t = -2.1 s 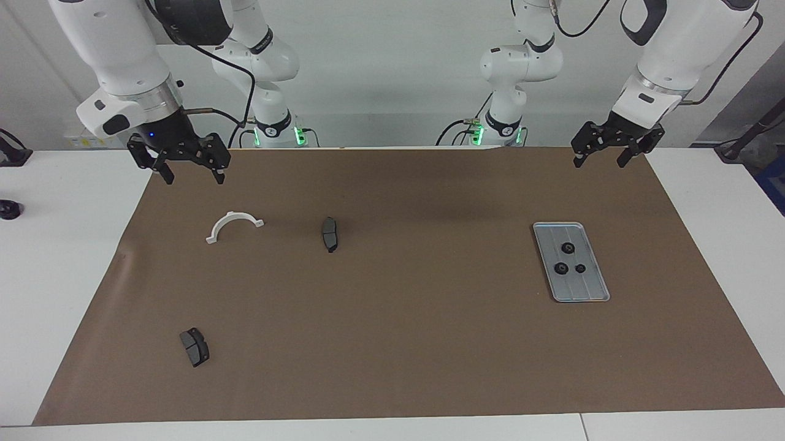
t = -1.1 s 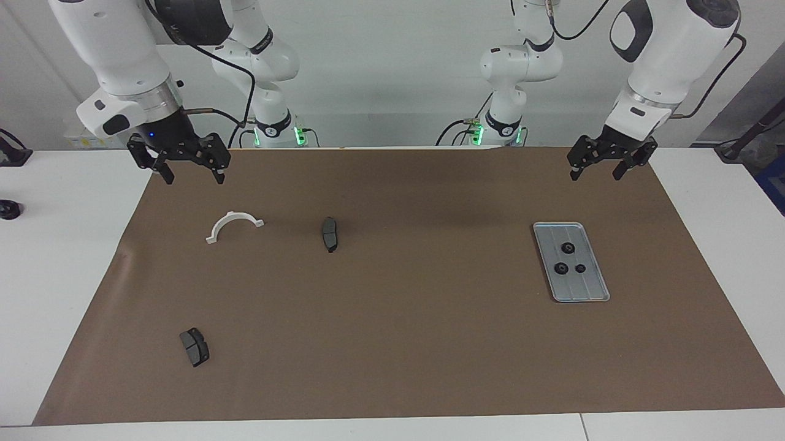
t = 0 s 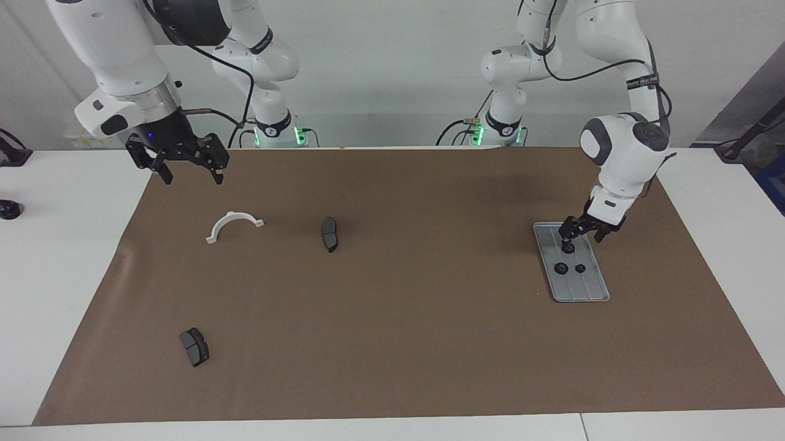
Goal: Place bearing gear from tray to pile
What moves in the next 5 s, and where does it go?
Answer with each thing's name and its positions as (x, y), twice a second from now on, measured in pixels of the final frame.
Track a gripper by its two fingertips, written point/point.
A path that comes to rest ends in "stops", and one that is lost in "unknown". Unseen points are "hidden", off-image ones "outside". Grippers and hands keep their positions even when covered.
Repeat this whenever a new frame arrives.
large black bearing gear: (568, 247) (568, 247) (568, 247) (568, 247) (568, 247) (564, 240) (481, 241) (430, 251) (401, 268) stops
robot's left gripper: (569, 244)/(600, 239) (561, 252)/(588, 247) (561, 254)/(580, 251) (562, 254)/(578, 251) (565, 253)/(575, 251) (567, 243)/(578, 242) (478, 244)/(489, 241) (405, 262)/(416, 259) (397, 272)/(414, 267) (456, 264)/(483, 248) (555, 272)/(577, 254)
robot's right gripper: (171, 180)/(217, 181) (171, 180)/(217, 181) (171, 180)/(217, 181) (171, 180)/(217, 181) (170, 180)/(217, 181) (170, 180)/(217, 181) (171, 180)/(218, 180) (173, 177)/(220, 177) (175, 185)/(222, 185) (197, 228)/(242, 226) (283, 274)/(323, 271)

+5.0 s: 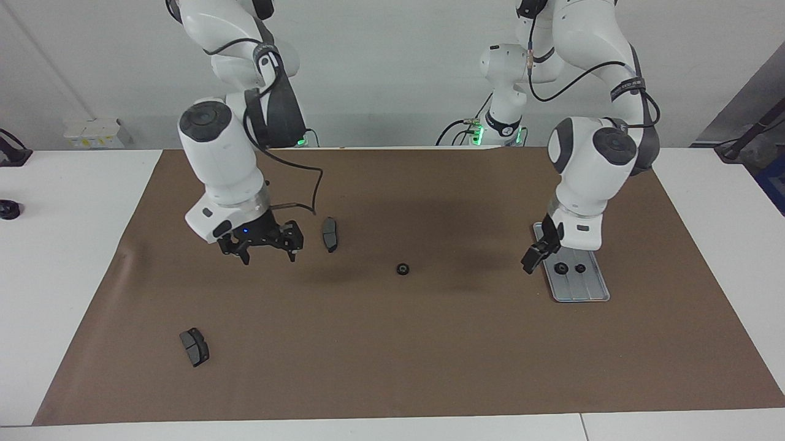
large black bearing gear: (402, 268) (402, 268) (402, 268) (402, 268) (402, 268) (403, 269) (403, 270) (380, 279) (301, 309) (240, 315) (211, 311)
small black bearing gear: (580, 268) (580, 268) (580, 268) (580, 268) (580, 268) (578, 266) (570, 260) (536, 253) (473, 254) (397, 279) (393, 287)
robot's left gripper: (552, 272)/(575, 253) (572, 272)/(593, 256) (575, 271)/(589, 260) (575, 272)/(586, 264) (577, 272)/(585, 266) (578, 272)/(584, 268) (572, 261)/(579, 257) (520, 251)/(527, 248) (482, 255)/(490, 252) (395, 279)/(403, 277) (390, 288)/(397, 286)
robot's right gripper: (280, 273)/(320, 271) (357, 276)/(394, 275) (387, 273)/(422, 272) (386, 276)/(420, 274) (389, 270)/(421, 268) (392, 267)/(414, 266) (398, 266)/(407, 266) (381, 277)/(391, 277) (297, 304)/(308, 302) (234, 309)/(245, 307) (206, 306)/(216, 303)

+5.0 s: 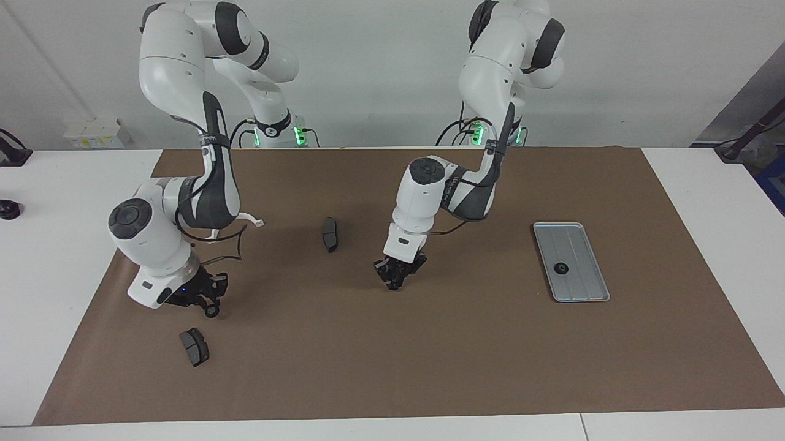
small black bearing gear: (392, 287) (395, 288) (395, 288) (395, 288) (395, 288) (395, 288) (395, 288) (395, 288) (394, 288) (372, 298) (313, 311)
large black bearing gear: (561, 268) (561, 268) (561, 268) (561, 268) (561, 268) (561, 268) (561, 268) (561, 265) (563, 260) (492, 255) (424, 268)
robot's left gripper: (390, 288)/(398, 286) (393, 291)/(419, 281) (503, 279)/(529, 260) (561, 278)/(582, 258) (563, 275)/(578, 259) (557, 274)/(569, 263) (559, 271)/(566, 264) (565, 270)/(572, 264) (540, 258)/(551, 253) (481, 254)/(493, 250) (411, 267)/(422, 265)
robot's right gripper: (205, 306)/(216, 303) (208, 303)/(224, 298) (217, 305)/(255, 295) (311, 287)/(348, 281) (361, 280)/(396, 277) (377, 290)/(409, 286) (381, 288)/(408, 285) (385, 288)/(403, 286) (390, 288)/(398, 287) (375, 295)/(383, 294) (303, 316)/(312, 314)

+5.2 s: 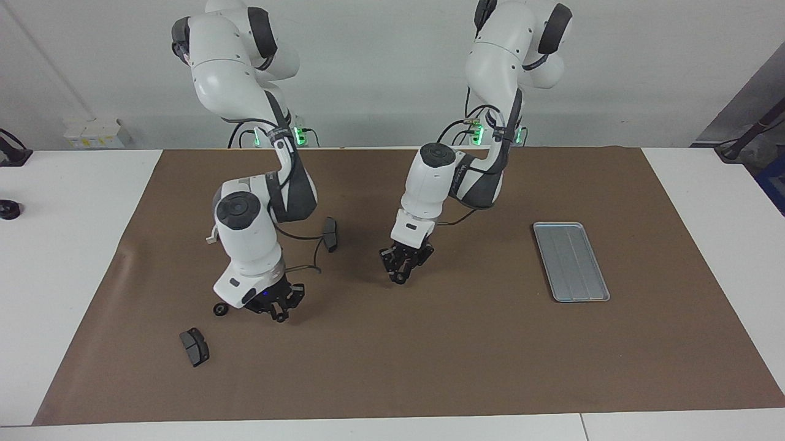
small black bearing gear: (280, 317) (247, 310) (248, 294) (251, 283) stops
robot's left gripper: (394, 279)/(405, 276) (381, 285)/(400, 280) (410, 276)/(441, 265) (508, 267)/(542, 262) (564, 235)/(602, 236) (570, 185)/(612, 187) (575, 171)/(618, 173) (576, 171)/(619, 173) (573, 170)/(615, 172) (581, 162)/(624, 164) (580, 161)/(622, 164)
robot's right gripper: (275, 317)/(284, 315) (242, 311)/(251, 309) (244, 287)/(253, 286) (237, 281)/(265, 278) (288, 280)/(325, 278) (357, 274)/(392, 274) (378, 284)/(412, 283) (382, 285)/(408, 285) (383, 285)/(404, 285) (384, 285)/(401, 285) (384, 286)/(397, 286)

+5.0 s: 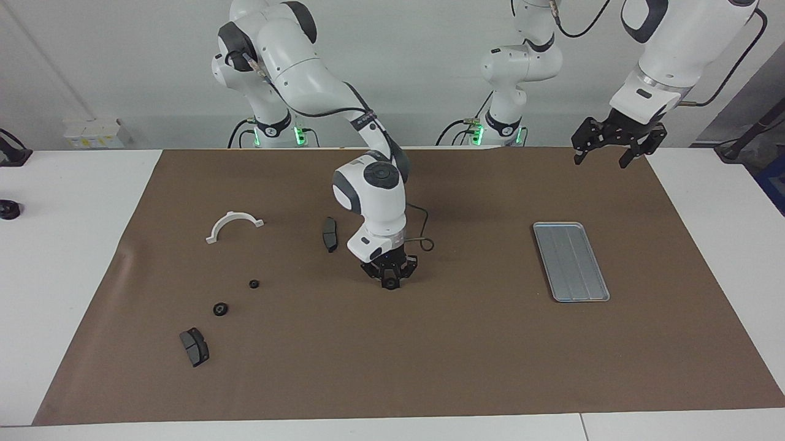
large black bearing gear: (390, 283) (362, 296) (299, 320) (259, 332) (259, 338) stops
robot's right gripper: (384, 286)/(397, 286) (354, 300)/(368, 300) (280, 325)/(294, 323) (250, 334)/(265, 331) (248, 338)/(265, 335) (239, 330)/(272, 325) (221, 276)/(257, 272) (189, 201)/(231, 199) (187, 167)/(234, 166) (215, 162)/(259, 164) (208, 162)/(252, 165)

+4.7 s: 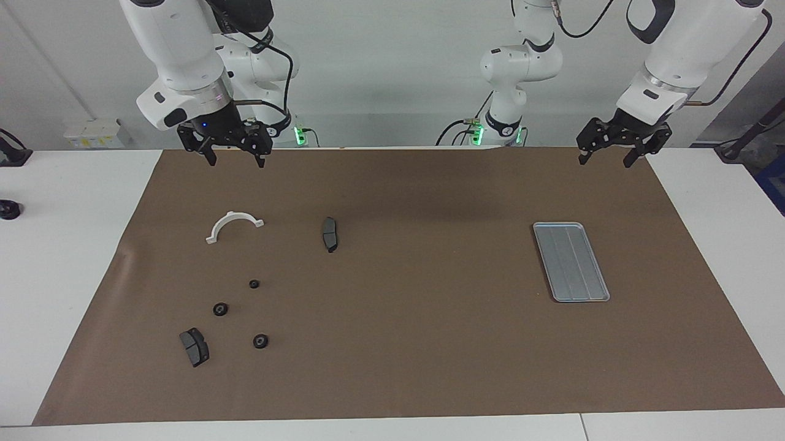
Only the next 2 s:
robot's right gripper: (213, 162)/(257, 164) (206, 162)/(251, 165) (181, 166)/(226, 168) (148, 171)/(193, 173) (150, 172)/(196, 173)

